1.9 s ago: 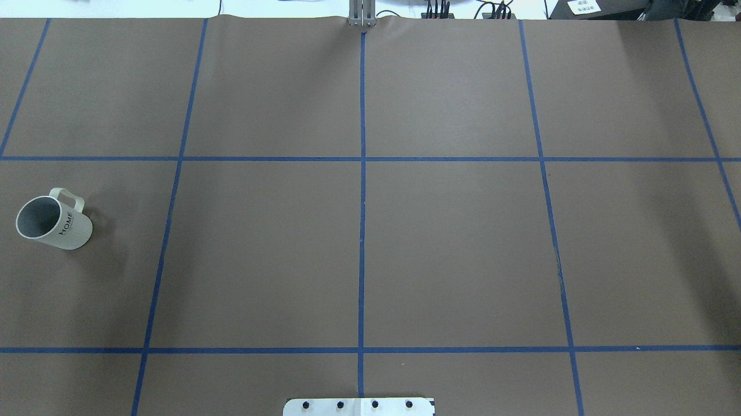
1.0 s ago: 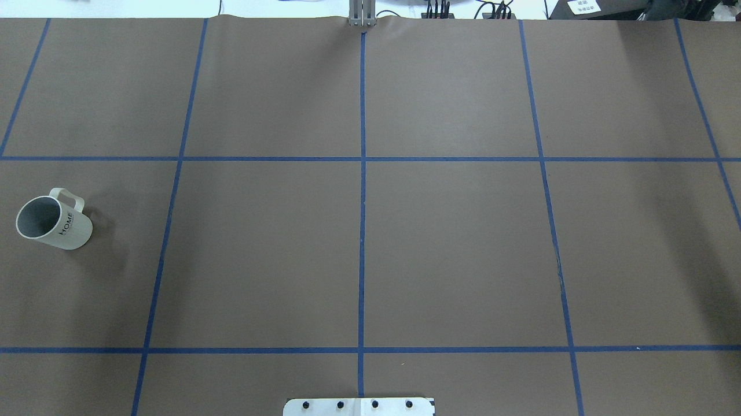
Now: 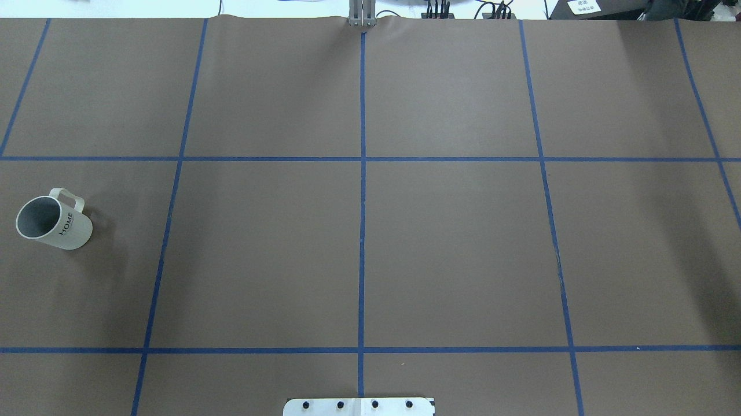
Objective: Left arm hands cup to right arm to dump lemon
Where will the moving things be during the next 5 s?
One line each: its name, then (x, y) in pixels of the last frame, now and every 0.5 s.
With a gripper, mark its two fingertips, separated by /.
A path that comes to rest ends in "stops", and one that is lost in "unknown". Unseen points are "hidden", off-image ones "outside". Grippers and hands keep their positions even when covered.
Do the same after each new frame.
white mug: (54, 221) (54, 221) (61, 217) (68, 212) (75, 207) (151, 178) (236, 145) (306, 120) (331, 114) (347, 123) (368, 143)
robot's left gripper: outside outside/(13, 226) outside/(36, 218) (12, 211)/(47, 216) (46, 209)/(48, 209) (108, 170)/(109, 169) (210, 144)/(212, 143) (288, 124)/(289, 123) (308, 117)/(310, 116) (324, 127)/(326, 126) (349, 150)/(351, 149)
robot's right gripper: outside outside outside outside outside (713, 163)/outside (614, 124)/(647, 116) (514, 116)/(551, 100) (427, 173)/(469, 152) (377, 208)/(423, 187) (372, 200)/(419, 184)

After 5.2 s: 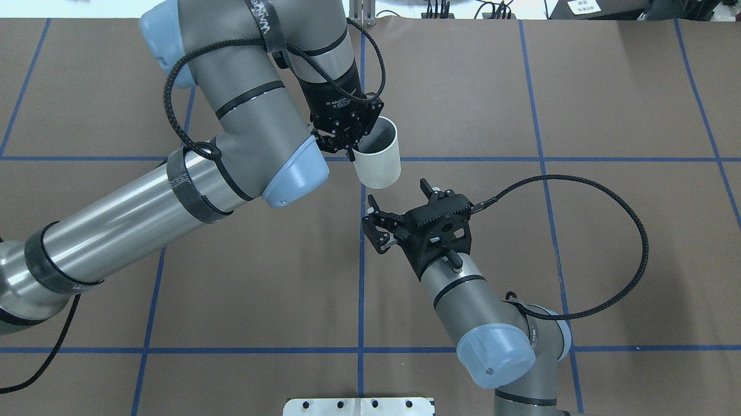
white mug: (376, 151) (382, 161) (388, 170) (394, 176) (398, 183) (398, 184) (398, 184) (399, 181) (433, 159) (538, 132) (661, 131)
robot's left gripper: (353, 157)/(355, 156) (361, 169)/(362, 168) (365, 178)/(367, 177) (370, 183)/(372, 182) (375, 191)/(376, 190) (377, 191)/(379, 190) (379, 192)/(381, 192) (370, 193)/(396, 180) (346, 151)/(399, 122) (337, 136)/(390, 105) (333, 132)/(386, 101)
robot's right gripper: (372, 198)/(420, 182) (370, 197)/(418, 182) (372, 195)/(420, 180) (373, 195)/(420, 180) (374, 195)/(421, 180) (375, 195)/(421, 181) (376, 195)/(419, 181) (377, 195)/(418, 181) (396, 174)/(438, 162) (505, 145)/(547, 139) (621, 138)/(655, 141)

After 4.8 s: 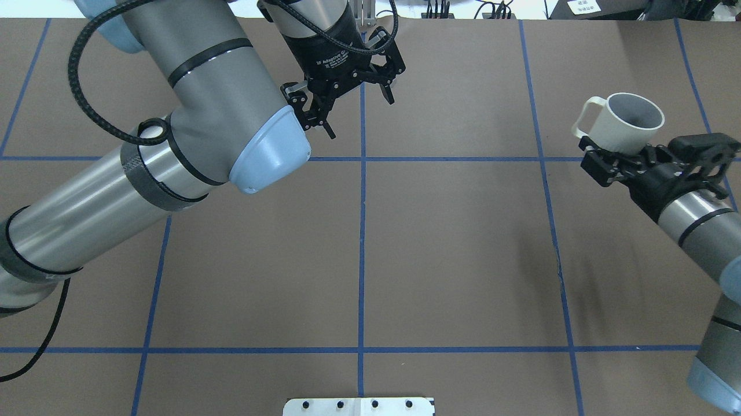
white mug: (623, 124) (714, 143) hidden hidden hidden hidden hidden hidden hidden hidden hidden
robot's right gripper: (583, 139)/(622, 136) (687, 147)/(715, 154) outside outside outside outside outside outside outside outside outside

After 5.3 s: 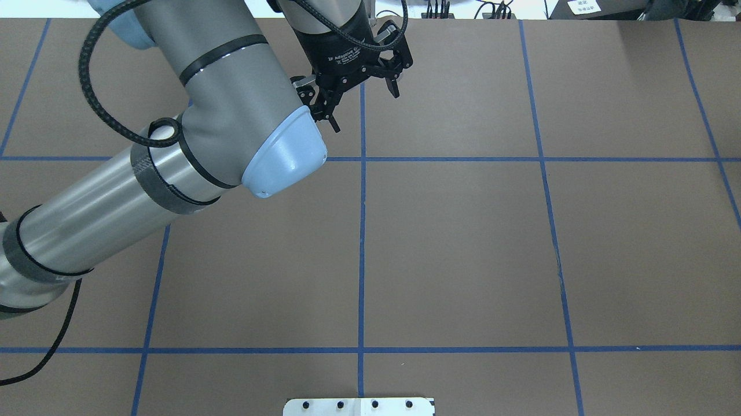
white mug: hidden hidden hidden (699, 94) (580, 104) (468, 129) (410, 142) (390, 148) stops
robot's left gripper: (338, 126)/(392, 95) (338, 127)/(392, 96) (334, 121)/(388, 89) (328, 110)/(380, 79) (323, 106)/(375, 79) (319, 107)/(370, 82) (332, 134)/(383, 111) (342, 155)/(390, 134) (349, 164)/(390, 147) (351, 164)/(386, 150) (357, 162)/(378, 153)
robot's right gripper: outside outside outside (689, 74)/(689, 104) (551, 104)/(575, 118) (435, 135)/(471, 142) (384, 146)/(425, 150) (371, 149)/(413, 152) (362, 145)/(406, 149) stops

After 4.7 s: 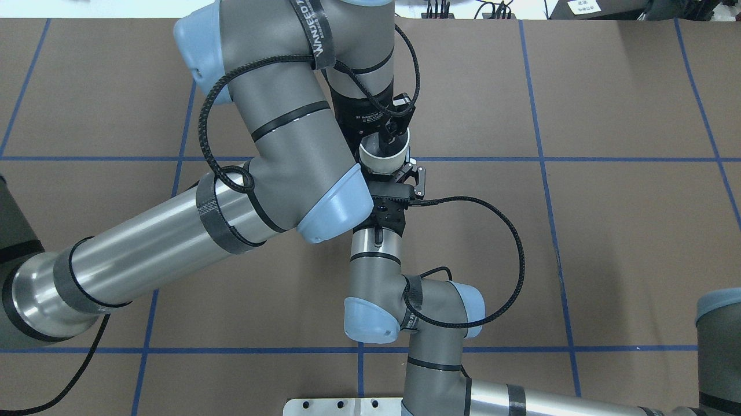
white mug: (384, 148) (387, 144) (389, 144) (390, 134) (391, 124) (366, 122) (280, 149) (182, 170) (97, 182) (43, 187) (39, 194)
robot's left gripper: (353, 163)/(384, 151) (359, 161)/(377, 154) (365, 158)/(373, 154) (369, 154)/(372, 153) (370, 138)/(372, 137) (347, 123)/(350, 122) (252, 154)/(254, 153) (153, 172)/(155, 172) (61, 180)/(63, 181) outside outside
robot's right gripper: (362, 143)/(405, 147) (363, 140)/(407, 145) (364, 140)/(408, 145) (370, 149)/(418, 154) (379, 173)/(425, 175) (390, 187)/(434, 187) (428, 176)/(470, 170) (478, 152)/(519, 144) (558, 129)/(598, 120) (659, 120)/(700, 113) (715, 147)/outside

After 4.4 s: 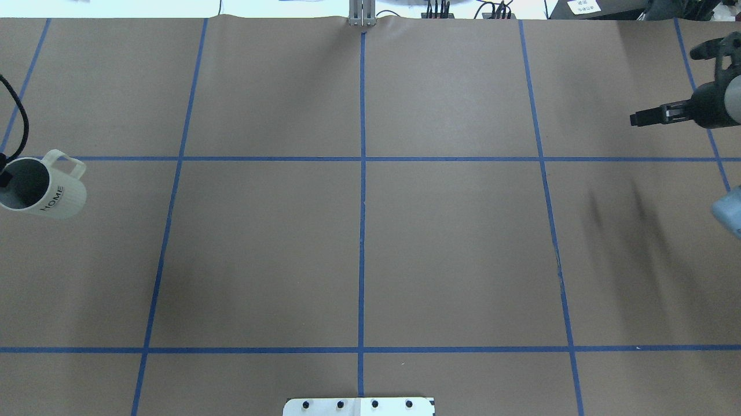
white mug: (44, 186) (40, 192) (36, 198) (32, 204) (56, 216) (59, 220) stops
robot's left gripper: (5, 184)/(8, 184) outside outside outside (24, 215)/(27, 216) (29, 221)/(31, 222) (10, 208)/(33, 211) outside outside outside outside
robot's right gripper: (635, 120)/(676, 113) (706, 140)/outside outside outside outside outside outside outside outside outside outside

